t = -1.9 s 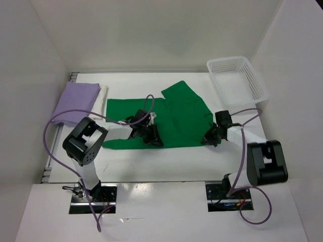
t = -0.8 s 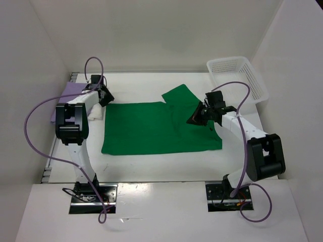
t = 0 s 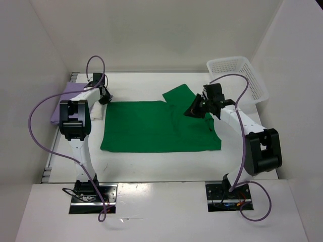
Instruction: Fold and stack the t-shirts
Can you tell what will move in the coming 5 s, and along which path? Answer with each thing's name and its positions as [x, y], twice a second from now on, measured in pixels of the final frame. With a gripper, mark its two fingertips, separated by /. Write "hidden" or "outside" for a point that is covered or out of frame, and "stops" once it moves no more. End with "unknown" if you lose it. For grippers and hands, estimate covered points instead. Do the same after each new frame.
green t-shirt: [163, 125] [163, 125] [163, 125] [163, 125] [163, 125] [162, 126] [162, 131] [162, 134] [162, 134] [159, 130] [153, 122]
robot's left gripper: [108, 102]/[109, 102] [109, 105]/[109, 105] [111, 106]/[111, 106] [111, 104]/[111, 104] [112, 103]/[112, 103] [108, 104]/[108, 104] [104, 110]/[104, 110] [102, 119]/[102, 119] [95, 119]/[98, 116] [118, 125]/[121, 122] [119, 117]/[123, 115]
robot's right gripper: [184, 114]/[184, 114] [184, 85]/[186, 86] [183, 79]/[190, 81] [184, 83]/[188, 85] [185, 84]/[185, 84] [194, 92]/[194, 92] [209, 116]/[209, 116] [213, 122]/[213, 122] [212, 128]/[214, 129] [196, 127]/[196, 127] [178, 96]/[178, 96]

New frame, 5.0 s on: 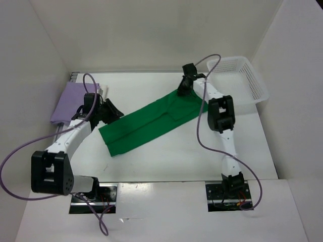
green t-shirt: [152, 122] [152, 120] [152, 120] [151, 117] [149, 112] [149, 112] [153, 113] [162, 114] [167, 114] stops
robot's left gripper: [119, 117]/[123, 115] [127, 127]/[127, 127] [128, 126]/[128, 126] [129, 127]/[129, 127] [129, 130]/[131, 128] [125, 132]/[129, 129] [132, 138]/[136, 136] [136, 145]/[141, 143] [138, 153]/[144, 151] [140, 153]/[145, 152] [146, 154]/[146, 154]
robot's right gripper: [178, 95]/[178, 95] [163, 80]/[164, 80] [197, 116]/[197, 116] [190, 102]/[190, 102] [174, 104]/[181, 106] [145, 141]/[151, 143] [160, 135]/[160, 135] [181, 136]/[181, 136] [180, 155]/[180, 155] [181, 154]/[185, 156] [180, 157]/[180, 157]

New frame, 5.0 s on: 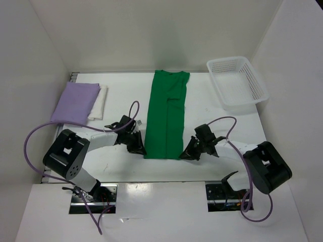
green t-shirt: [167, 114] [166, 116] [167, 111] [167, 106] stops
robot's left gripper: [146, 154]/[146, 154] [139, 157]/[139, 157] [144, 125]/[144, 125] [148, 111]/[148, 111] [148, 108]/[150, 107] [153, 133]/[155, 132] [153, 134]/[155, 133] [153, 122]/[155, 121] [152, 128]/[154, 127] [144, 124]/[147, 122] [142, 132]/[146, 129]
robot's right gripper: [180, 157]/[180, 157] [179, 164]/[179, 164] [186, 133]/[186, 133] [185, 113]/[185, 113] [184, 104]/[185, 104] [159, 121]/[159, 121] [161, 100]/[161, 100] [163, 108]/[163, 108] [155, 102]/[155, 102] [170, 112]/[170, 112] [179, 136]/[183, 139]

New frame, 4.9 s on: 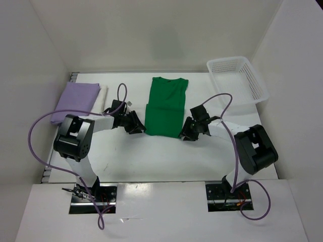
green t-shirt: [166, 107] [166, 107] [163, 116] [162, 122] [163, 115] [164, 111] [164, 111] [156, 120] [156, 122] stops
robot's left gripper: [142, 132]/[146, 129] [145, 131]/[145, 131] [140, 138]/[140, 138] [137, 133]/[137, 133] [143, 100]/[143, 100] [144, 90]/[145, 88] [160, 110]/[161, 109] [149, 131]/[152, 128] [144, 112]/[148, 109] [135, 112]/[143, 106] [131, 127]/[138, 122]
robot's right gripper: [179, 136]/[183, 139] [179, 137]/[179, 137] [182, 142]/[182, 142] [184, 134]/[184, 134] [183, 105]/[183, 105] [184, 97]/[185, 99] [174, 99]/[174, 99] [173, 124]/[173, 124] [172, 118]/[172, 118] [175, 133]/[175, 133] [173, 123]/[176, 125]

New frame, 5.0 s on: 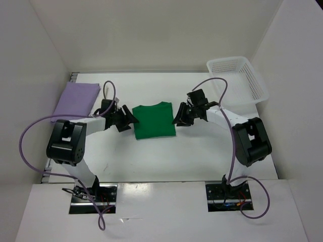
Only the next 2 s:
green t-shirt: [154, 121] [132, 99] [110, 77] [87, 98] [80, 100]
robot's left gripper: [131, 127]/[138, 122] [153, 118]/[153, 118] [111, 73]/[111, 72] [84, 127]/[86, 112] [128, 113]/[137, 104]
robot's right gripper: [173, 123]/[176, 125] [178, 113]/[181, 115] [180, 116]/[183, 118] [178, 119]/[182, 121] [174, 120]/[186, 126]

